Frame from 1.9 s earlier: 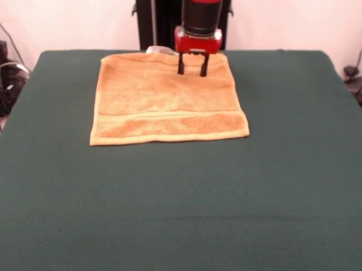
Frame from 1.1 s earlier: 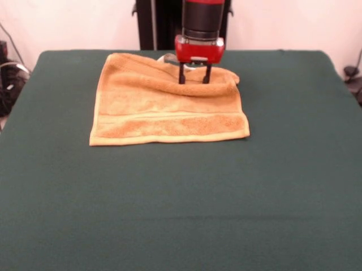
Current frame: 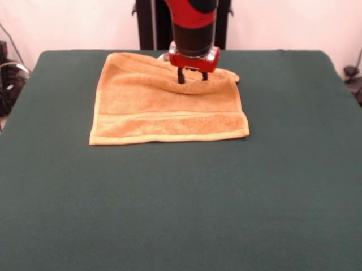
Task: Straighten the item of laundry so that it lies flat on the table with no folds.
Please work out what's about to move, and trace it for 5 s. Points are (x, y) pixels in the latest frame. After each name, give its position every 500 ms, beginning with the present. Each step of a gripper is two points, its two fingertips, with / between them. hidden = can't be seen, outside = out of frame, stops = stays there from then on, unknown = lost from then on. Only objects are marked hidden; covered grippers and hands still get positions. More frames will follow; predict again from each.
orange towel: (168, 101) (169, 98) (171, 94) stops
gripper: (204, 90)/(188, 87) (208, 80)/(193, 76) (209, 75)/(194, 71) (209, 75)/(193, 72) (211, 70)/(195, 68) (208, 59)/(191, 56) (194, 63)/(177, 60) (199, 63)/(184, 61) (199, 68)/(184, 66) stops

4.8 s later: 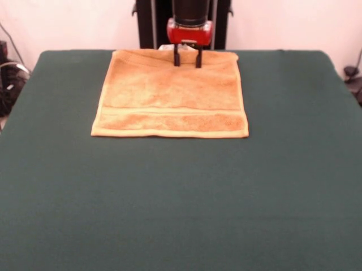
gripper: (199, 67)/(184, 66) (194, 66)/(178, 64) (183, 63)/(167, 62) (177, 60)/(161, 59) (172, 56)/(157, 55) (170, 55)/(155, 55) (170, 56)/(155, 56) (170, 55)/(155, 55) (170, 54)/(155, 55) (166, 52)/(151, 52) (157, 48)/(142, 48)

